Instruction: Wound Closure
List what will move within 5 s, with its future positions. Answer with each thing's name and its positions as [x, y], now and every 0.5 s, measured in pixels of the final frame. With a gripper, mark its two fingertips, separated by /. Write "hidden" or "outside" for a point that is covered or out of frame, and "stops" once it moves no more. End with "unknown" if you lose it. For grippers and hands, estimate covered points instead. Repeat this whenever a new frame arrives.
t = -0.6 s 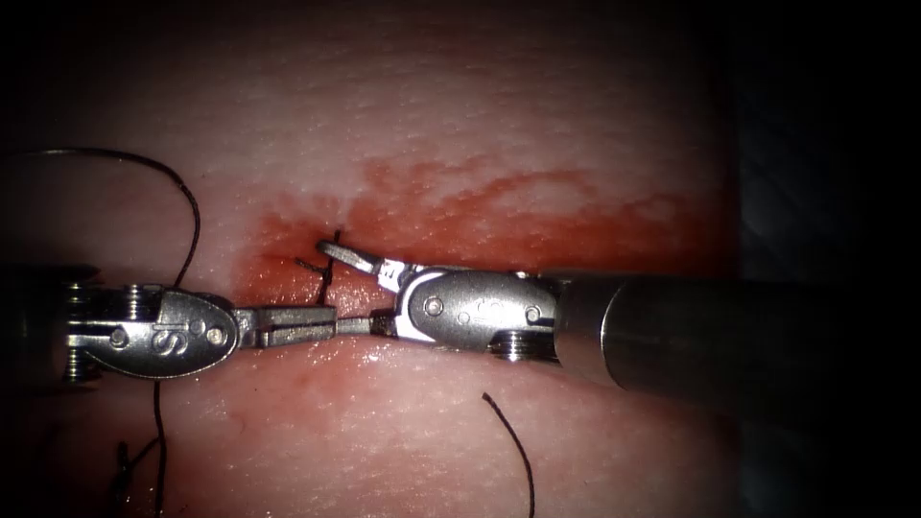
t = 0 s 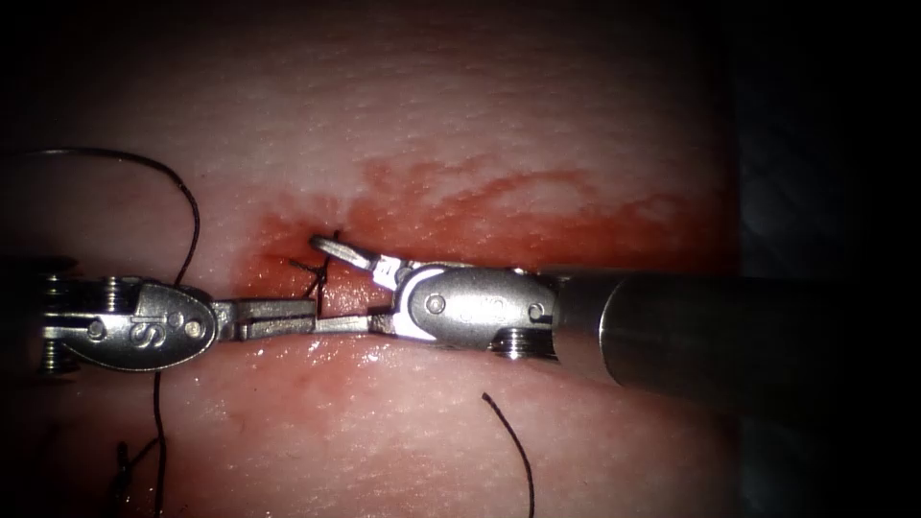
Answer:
short black suture piece: [311, 319] [314, 321] [318, 322] [320, 323] [322, 325] [321, 328] [325, 332] [323, 333] [321, 334] [315, 344] [265, 318]
left gripper: [315, 307]/[315, 325] [325, 308]/[325, 327] [334, 309]/[334, 329] [341, 312]/[341, 331] [348, 317]/[348, 335] [345, 319]/[345, 337] [354, 325]/[354, 342] [350, 327]/[350, 345] [347, 329]/[347, 347] [340, 351]/[340, 371] [288, 328]/[288, 347]
right gripper: [312, 240]/[312, 325] [287, 240]/[291, 323] [261, 240]/[269, 322] [242, 241]/[253, 320] [237, 237]/[247, 319] [235, 250]/[245, 325] [227, 278]/[226, 296] [240, 276]/[238, 294] [252, 273]/[250, 291] [256, 273]/[255, 291] [292, 289]/[291, 304]

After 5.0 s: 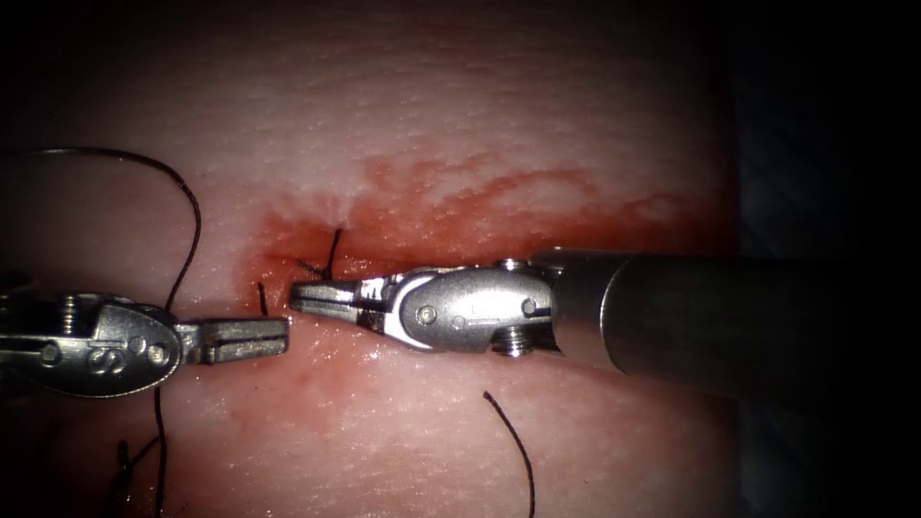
short black suture piece: [265, 318] [264, 265] [262, 211] [258, 220] [252, 269] [252, 294] [234, 311] [215, 329] stops
left gripper: [288, 328]/[288, 347] [287, 271]/[287, 289] [287, 213]/[287, 232] [283, 224]/[283, 242] [277, 282]/[277, 297] [280, 309]/[289, 347] [252, 320]/[270, 394] [211, 351]/[229, 424] [197, 340]/[216, 417] [241, 274]/[255, 371] [298, 254]/[306, 349]
right gripper: [292, 289]/[291, 304] [330, 283]/[328, 331] [368, 277]/[366, 358] [398, 275]/[396, 369] [424, 276]/[420, 370] [433, 276]/[428, 368] [438, 276]/[431, 368] [437, 276]/[431, 369] [433, 278]/[427, 370] [440, 275]/[435, 368] [475, 277]/[469, 372]

